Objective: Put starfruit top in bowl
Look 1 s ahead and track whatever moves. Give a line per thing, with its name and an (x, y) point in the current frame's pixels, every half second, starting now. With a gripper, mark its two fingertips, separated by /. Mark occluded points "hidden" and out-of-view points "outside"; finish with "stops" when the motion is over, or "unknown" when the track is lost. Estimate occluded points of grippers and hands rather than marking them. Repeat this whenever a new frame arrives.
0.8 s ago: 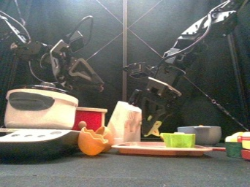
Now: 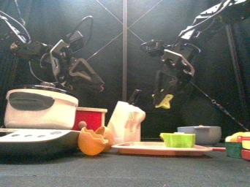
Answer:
yellow-green starfruit top: (163, 100) (186, 107) (191, 126)
robot's right gripper: (162, 96)/(169, 99) (179, 109)/(188, 110) (182, 125)/(191, 124)

